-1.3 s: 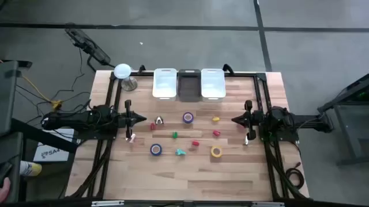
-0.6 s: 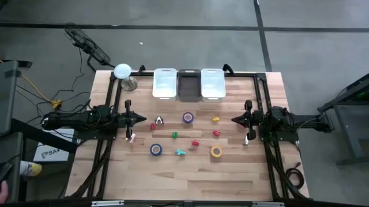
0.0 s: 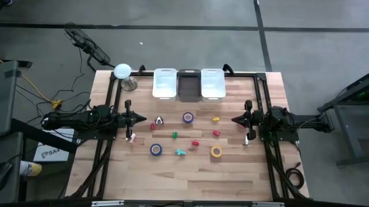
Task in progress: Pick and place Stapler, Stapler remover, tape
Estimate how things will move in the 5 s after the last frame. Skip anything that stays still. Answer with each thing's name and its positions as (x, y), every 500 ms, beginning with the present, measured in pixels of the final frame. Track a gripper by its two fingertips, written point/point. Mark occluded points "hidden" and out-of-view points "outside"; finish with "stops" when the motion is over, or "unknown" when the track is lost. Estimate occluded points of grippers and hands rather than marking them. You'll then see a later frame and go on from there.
robot's right gripper: (232, 120)/(232, 120) (232, 120)/(232, 120) (232, 119)/(232, 119) (232, 116)/(232, 116) (233, 108)/(233, 108) (239, 103)/(239, 103) (240, 116)/(241, 115) (240, 126)/(246, 122) (238, 126)/(244, 122) (236, 126)/(241, 122) (238, 124)/(239, 123)

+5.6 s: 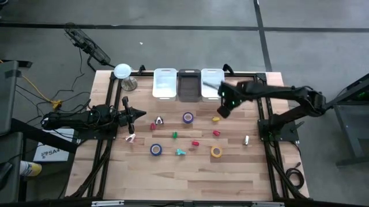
pink tape roll: hidden (219, 83) (211, 86) (211, 89) (211, 91) (211, 91) (211, 91) hidden hidden hidden (211, 91)
robot's right gripper: (226, 105)/(227, 105) (216, 88)/(216, 88) (210, 90)/(210, 90) (210, 94)/(210, 93) (211, 93)/(212, 91) (210, 96)/(213, 93) (209, 88)/(212, 84) (211, 88)/(214, 84) (211, 91)/(214, 86) (212, 108)/(215, 103) (221, 128)/(225, 123)

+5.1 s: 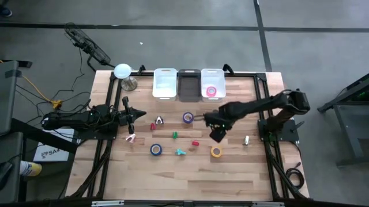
yellow tape roll: (216, 151) (216, 151) hidden hidden hidden hidden (217, 127) (213, 106) (212, 93) hidden hidden
robot's right gripper: (222, 132)/(225, 127) (217, 147)/(221, 142) (218, 150)/(222, 146) (219, 151)/(222, 147) (220, 150)/(222, 148) (221, 145)/(221, 144) (218, 127)/(219, 126) (215, 102)/(216, 102) (215, 89)/(215, 88) (215, 84)/(215, 83) (214, 85)/(214, 84)

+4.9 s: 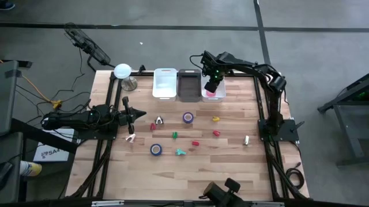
robot's right gripper: (214, 84)/(215, 83) (213, 87)/(213, 87) (212, 89)/(213, 87) (212, 90)/(214, 87) (213, 90)/(215, 86) (214, 85)/(216, 80) (213, 86)/(215, 81) (200, 102)/(200, 97) (193, 114)/(193, 108) (190, 120)/(189, 114) (188, 123)/(187, 117)

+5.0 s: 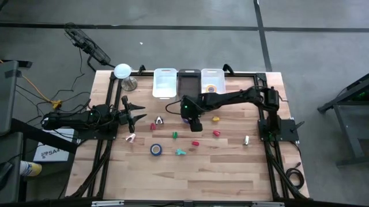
robot's right gripper: (188, 123)/(187, 117) (189, 126)/(188, 120) (189, 123)/(189, 121) (190, 121)/(189, 120) (196, 102)/(196, 101) (207, 79)/(208, 78) (208, 81)/(209, 80) (208, 84)/(209, 83) (208, 84)/(210, 82) (208, 83)/(211, 79) (209, 79)/(212, 75)

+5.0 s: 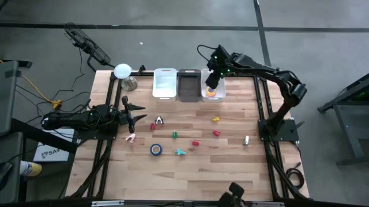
light blue tape roll: hidden hidden (125, 118) (125, 118) hidden hidden hidden hidden hidden hidden (156, 101)
robot's left gripper: (145, 109)/(147, 115) (146, 109)/(147, 115) (141, 100)/(144, 106) (138, 101)/(140, 107) (132, 113)/(134, 119) (126, 117)/(128, 122) (127, 117)/(129, 122) (127, 114)/(130, 119) (125, 121)/(128, 125) (126, 122)/(127, 123) (143, 110)/(143, 111)
robot's right gripper: (209, 79)/(212, 75) (212, 94)/(214, 89) (216, 104)/(217, 99) (215, 109)/(216, 103) (217, 111)/(218, 105) (217, 116)/(217, 110) (219, 118)/(218, 112) (219, 121)/(218, 115) (218, 122)/(217, 116) (218, 122)/(217, 116) (217, 116)/(216, 110)

